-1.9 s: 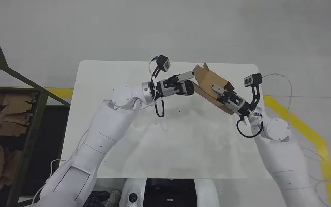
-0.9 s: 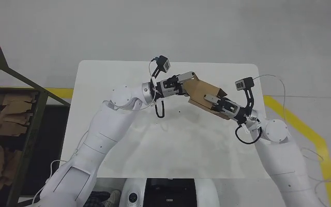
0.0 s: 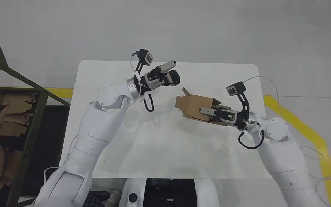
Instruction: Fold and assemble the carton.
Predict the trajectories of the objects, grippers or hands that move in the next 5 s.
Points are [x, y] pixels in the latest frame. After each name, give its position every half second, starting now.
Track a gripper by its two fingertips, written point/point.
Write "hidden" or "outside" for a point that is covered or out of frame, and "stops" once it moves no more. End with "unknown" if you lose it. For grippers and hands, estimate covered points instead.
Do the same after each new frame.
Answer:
brown cardboard carton: [199, 108] [200, 107] [204, 100] [205, 100] [207, 98] [207, 99] [207, 100] [209, 100] [211, 101] [213, 101] [214, 100]
robot's left gripper: [179, 77]/[174, 62] [188, 83]/[186, 69] [190, 87]/[188, 73] [194, 90]/[193, 75] [184, 81]/[187, 70] [177, 85]/[192, 82] [175, 88]/[195, 88] [176, 91]/[195, 90] [178, 91]/[196, 90] [178, 91]/[195, 89] [184, 94]/[201, 92]
robot's right gripper: [199, 109]/[199, 109] [200, 108]/[200, 108] [205, 99]/[205, 100] [205, 100]/[205, 100] [209, 97]/[208, 97] [207, 99]/[207, 99] [207, 98]/[207, 98] [209, 99]/[209, 99] [211, 98]/[211, 98] [213, 98]/[213, 98] [215, 96]/[214, 96]

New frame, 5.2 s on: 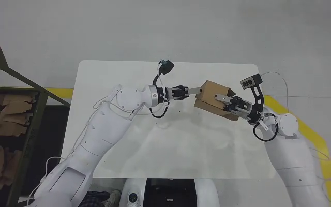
robot's left gripper: [184, 92]/[201, 91] [184, 96]/[202, 95] [187, 96]/[205, 96] [189, 96]/[207, 96] [190, 96]/[208, 96] [187, 95]/[205, 94] [186, 97]/[204, 97] [188, 98]/[205, 98] [178, 92]/[195, 89] [169, 75]/[185, 85] [168, 75]/[183, 101]

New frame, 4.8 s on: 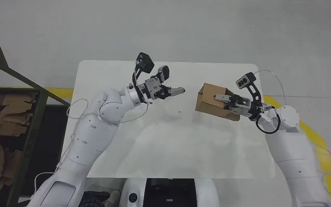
brown cardboard carton: [215, 101] [212, 101] [212, 101] [207, 106] [201, 110] [198, 112] [195, 114] [193, 115] [193, 115] stops
robot's left gripper: [169, 70]/[184, 92] [168, 82]/[178, 112] [167, 81]/[178, 110] [174, 89]/[179, 121] [181, 94]/[183, 128] [183, 94]/[185, 128] [184, 96]/[185, 129] [186, 99]/[187, 130] [185, 101]/[186, 128] [185, 103]/[186, 125] [184, 102]/[185, 124]
robot's right gripper: [214, 96]/[214, 96] [208, 96]/[208, 97] [208, 96]/[208, 97] [204, 101]/[204, 101] [198, 107]/[198, 107] [192, 112]/[192, 112] [189, 112]/[189, 113] [188, 114]/[188, 114] [186, 113]/[186, 113] [186, 112]/[185, 113] [191, 108]/[189, 111]

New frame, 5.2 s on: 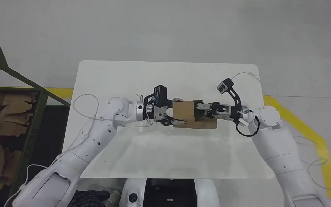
robot's right gripper: [197, 105]/[194, 108] [200, 108]/[200, 108] [191, 112]/[191, 112] [199, 108]/[199, 108] [215, 106]/[215, 106] [204, 117]/[204, 117] [201, 113]/[201, 113] [223, 103]/[223, 103] [208, 111]/[207, 112] stops

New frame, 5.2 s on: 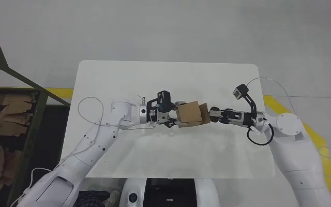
brown cardboard carton: [192, 114] [192, 115] [191, 115] [191, 116] [191, 116] [190, 116] [189, 113] [188, 113] [185, 113] [181, 113] [178, 113]
robot's left gripper: [186, 105]/[188, 124] [186, 105]/[188, 124] [186, 106]/[188, 125] [187, 106]/[188, 125] [187, 107]/[189, 126] [187, 107]/[188, 126] [185, 104]/[187, 123] [184, 103]/[186, 122] [184, 102]/[186, 121] [178, 105]/[181, 122] [168, 101]/[173, 127]
robot's right gripper: [208, 113]/[208, 113] [206, 113]/[206, 115] [205, 114]/[205, 115] [204, 114]/[204, 114] [202, 115]/[202, 115] [199, 114]/[200, 115] [203, 114]/[203, 115] [200, 116]/[200, 116] [202, 113]/[202, 113] [209, 109]/[209, 110] [206, 111]/[206, 112]

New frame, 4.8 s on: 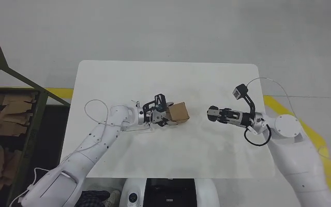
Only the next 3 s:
robot's left gripper: [173, 104]/[177, 124] [166, 97]/[172, 125] [148, 77]/[161, 103] [118, 64]/[138, 81] [98, 61]/[119, 75] stops
robot's right gripper: [207, 111]/[207, 112] [206, 109]/[205, 109] [220, 84]/[220, 84] [241, 60]/[241, 60] [259, 54]/[259, 54] [261, 52]/[262, 62] [263, 52]/[263, 65]

